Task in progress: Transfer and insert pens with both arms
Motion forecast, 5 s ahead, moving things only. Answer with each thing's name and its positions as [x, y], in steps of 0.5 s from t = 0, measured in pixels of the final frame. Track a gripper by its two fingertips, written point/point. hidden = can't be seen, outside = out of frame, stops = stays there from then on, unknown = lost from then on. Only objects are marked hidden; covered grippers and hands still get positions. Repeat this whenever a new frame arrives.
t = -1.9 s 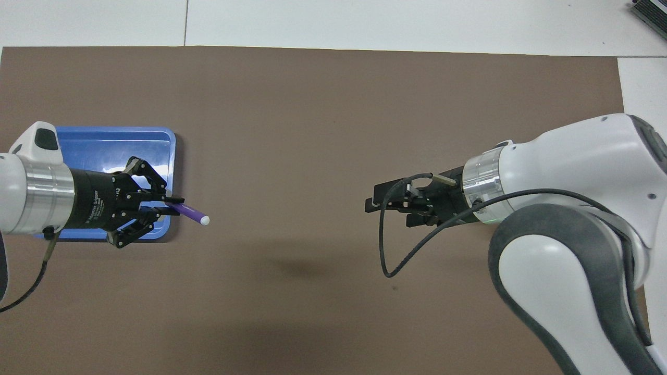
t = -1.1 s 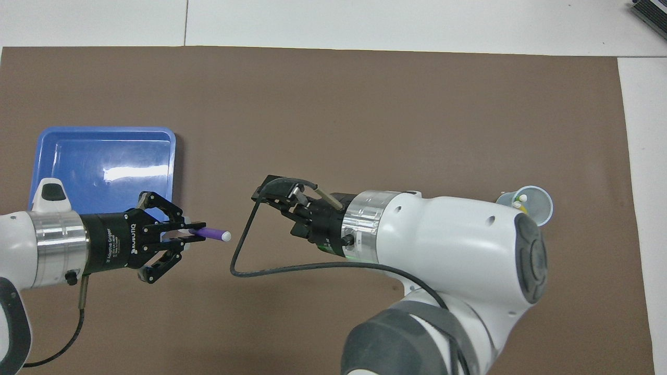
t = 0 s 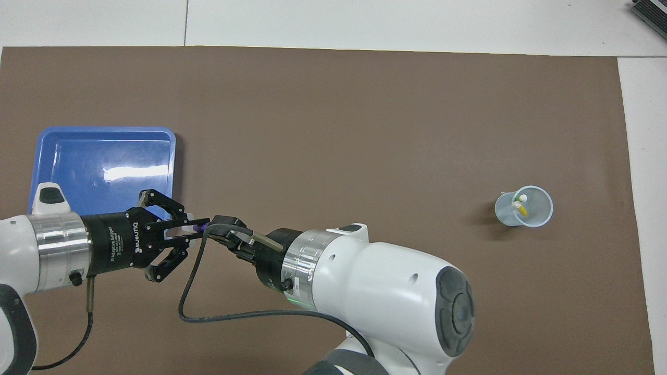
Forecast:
purple pen: [213, 228] [213, 228] [213, 228] [213, 228] [213, 228] [230, 230] [267, 234] [357, 243] [457, 204] [504, 175] [528, 162]
robot's left gripper: [205, 220]/[205, 230] [204, 220]/[205, 230] [206, 221]/[206, 231] [207, 222]/[208, 232] [207, 222]/[208, 232] [202, 212]/[205, 242] [202, 212]/[204, 243] [182, 237]/[171, 260] [132, 243]/[100, 264] [101, 227]/[57, 251] [79, 214]/[29, 239]
robot's right gripper: [240, 250]/[210, 230] [240, 246]/[215, 228] [232, 240]/[218, 230] [229, 237]/[221, 232] [229, 237]/[221, 232] [234, 235]/[226, 230] [288, 235]/[280, 234] [371, 239]/[363, 243] [472, 198]/[466, 207] [539, 156]/[537, 166] [536, 160]/[536, 170]

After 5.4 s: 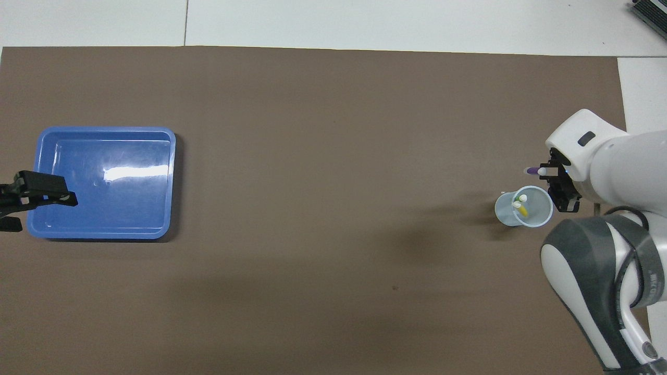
purple pen: [534, 171] [536, 182] [536, 188] [533, 194] [530, 196] [522, 201] [522, 201] [522, 201] [522, 201] hidden hidden
robot's left gripper: [70, 200]/[18, 224] [68, 183]/[14, 207] [78, 174]/[26, 196] [81, 172]/[30, 194] [70, 170]/[15, 192] [70, 175]/[14, 188] [71, 178]/[14, 184] [77, 175]/[20, 180] [72, 177]/[15, 178] stops
robot's right gripper: [548, 166]/[547, 175] [550, 178]/[549, 187] [552, 183]/[551, 192] [548, 190]/[547, 198] [546, 189]/[544, 197] [547, 182]/[543, 205] [547, 176]/[540, 210] [553, 172]/[529, 215] [568, 179]/[528, 217] [555, 170]/[511, 202] [555, 170]/[510, 201]

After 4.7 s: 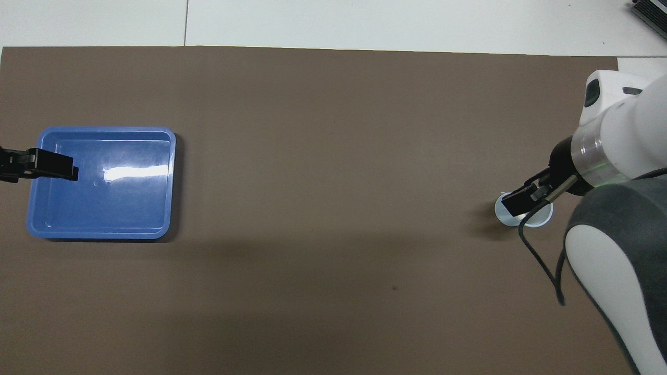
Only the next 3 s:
robot's right gripper: [555, 170]/[511, 201] [556, 171]/[510, 200] [568, 171]/[520, 195] [572, 170]/[523, 194] [599, 171]/[547, 188] [625, 164]/[571, 178] [632, 163]/[578, 176]

